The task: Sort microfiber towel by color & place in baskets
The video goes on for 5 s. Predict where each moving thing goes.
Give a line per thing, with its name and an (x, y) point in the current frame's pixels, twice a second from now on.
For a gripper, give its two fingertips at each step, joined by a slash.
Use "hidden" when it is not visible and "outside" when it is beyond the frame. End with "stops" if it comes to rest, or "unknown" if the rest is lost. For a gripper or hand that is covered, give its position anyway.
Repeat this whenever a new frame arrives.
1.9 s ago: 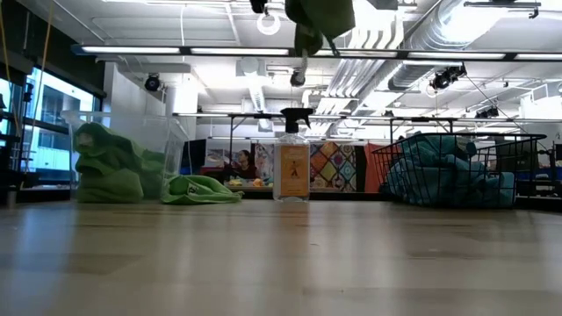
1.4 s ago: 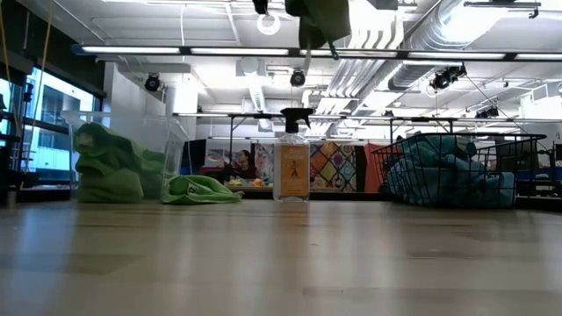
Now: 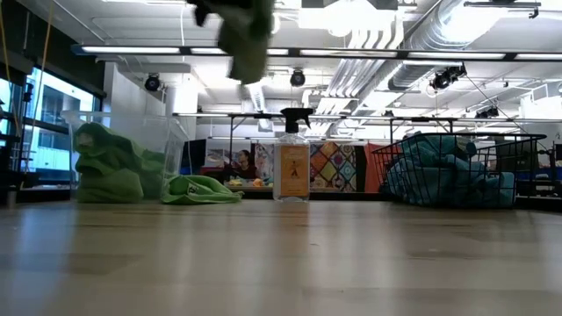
pale green towel: (247, 32) (216, 63) (185, 94) (155, 126) (148, 134) (134, 150) (129, 155) (130, 150) (130, 141) stops
clear plastic bin: (126, 157) (126, 157) (126, 157) (126, 157) (126, 157) (116, 156) (111, 156) stops
robot's left gripper: (250, 8)/(250, 7) (173, 23)/(173, 22) (138, 81)/(139, 82) (154, 120)/(154, 120) (146, 131)/(146, 131) (121, 162)/(121, 162) (120, 176)/(120, 177) (119, 156)/(121, 157) (129, 121)/(135, 121) (148, 89)/(157, 87) (191, 89)/(198, 90)
robot's right gripper: outside outside outside outside outside outside outside/(337, 8) stops

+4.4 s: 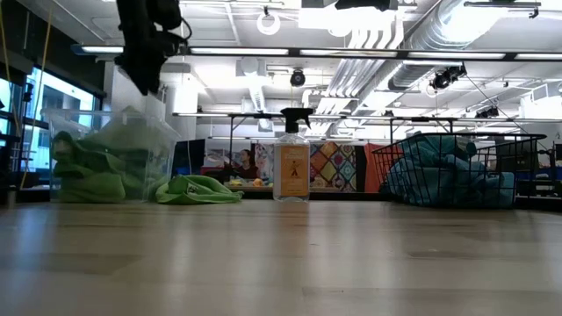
bright green towel: (198, 190) (198, 190) (198, 191) (198, 191) (198, 191) (197, 191) (197, 190) (198, 186) (199, 181) (209, 135) (215, 91)
robot's left gripper: (144, 94)/(153, 92) (184, 87)/(192, 87) (207, 124)/(213, 126) (201, 165)/(206, 168) (195, 178)/(201, 180) (192, 190)/(198, 193) (193, 192)/(197, 193) (195, 192)/(195, 192) (200, 160)/(200, 160) (206, 109)/(206, 109) (200, 60)/(200, 60)
robot's right gripper: outside/(336, 7) outside/(336, 8) outside/(336, 8) outside/(337, 8) outside/(337, 9) outside/(337, 9) outside/(338, 10) outside/(338, 10) outside/(338, 10) outside/(337, 9) outside

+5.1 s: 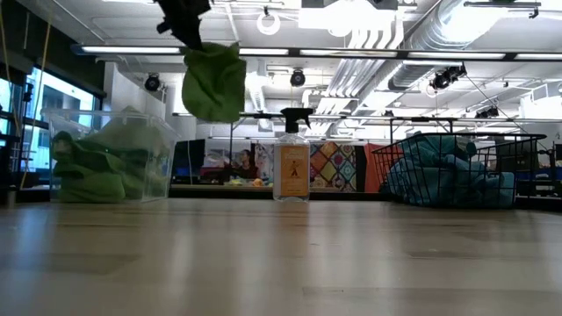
pale green towel: (127, 139) (127, 139) (127, 139) (127, 139) (127, 145) (132, 157) (137, 163) stops
bright green towel: (214, 83) (191, 74) (128, 80) (128, 100) (123, 128) (130, 138) (135, 144) stops
clear plastic bin: (111, 156) (111, 156) (111, 156) (111, 156) (112, 156) (121, 158) (128, 159) stops
robot's left gripper: (199, 53)/(199, 53) (175, 42)/(175, 42) (120, 48)/(120, 48) (123, 68)/(123, 68) (124, 122)/(124, 122) (131, 156)/(131, 156) (127, 170)/(127, 170) (132, 158)/(133, 157) (136, 131)/(137, 128) (154, 90)/(156, 88) (213, 13)/outside
robot's right gripper: outside outside/(320, 3) outside/(317, 4) outside/(317, 4) outside/(318, 6) outside/(319, 9) outside/(319, 9) outside/(319, 9) outside/(319, 9) stops

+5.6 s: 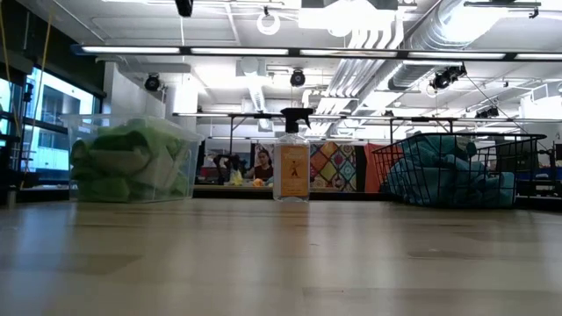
robot's left gripper: outside outside outside (163, 25)/(163, 25) (165, 38)/(165, 38) (165, 38)/(165, 38) (165, 38)/(165, 37) (165, 38)/(165, 37) (165, 39)/(165, 38) (159, 47)/(159, 47) (151, 78)/(151, 78)
robot's right gripper: outside outside outside outside outside (413, 1)/(413, 1) (434, 26)/(434, 26) (434, 72)/(434, 72) (440, 111)/(440, 111) (444, 64)/(444, 64) (444, 75)/(444, 75)

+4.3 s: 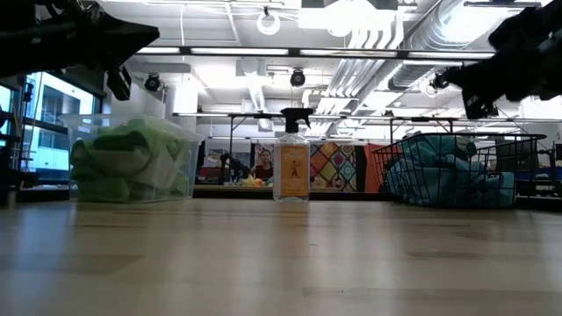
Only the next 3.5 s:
robot's left gripper: (161, 34)/(161, 33) (151, 77)/(151, 77) stops
robot's right gripper: (443, 85)/(443, 85) (444, 71)/(444, 71) (444, 77)/(444, 77) stops

